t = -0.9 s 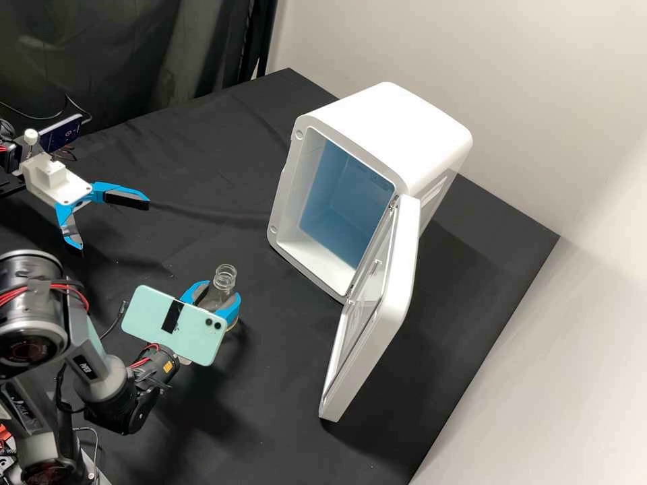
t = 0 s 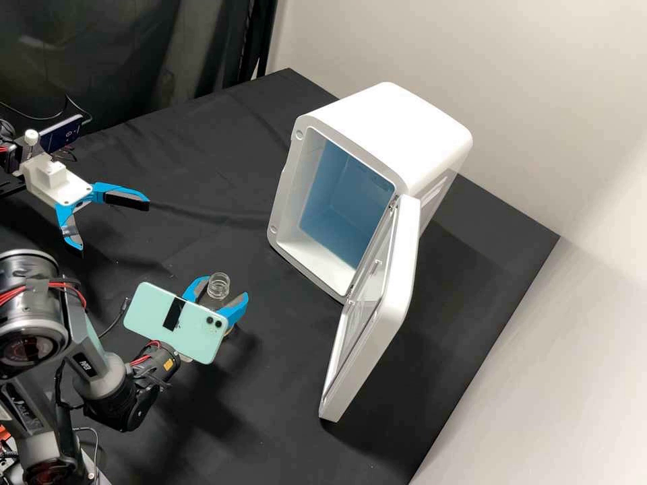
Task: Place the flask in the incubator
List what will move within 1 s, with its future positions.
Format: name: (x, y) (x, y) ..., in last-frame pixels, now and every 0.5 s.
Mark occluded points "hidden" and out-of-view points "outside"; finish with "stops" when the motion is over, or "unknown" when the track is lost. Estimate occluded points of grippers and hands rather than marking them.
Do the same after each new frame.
robot's right gripper: (224, 314) (219, 322) (212, 331)

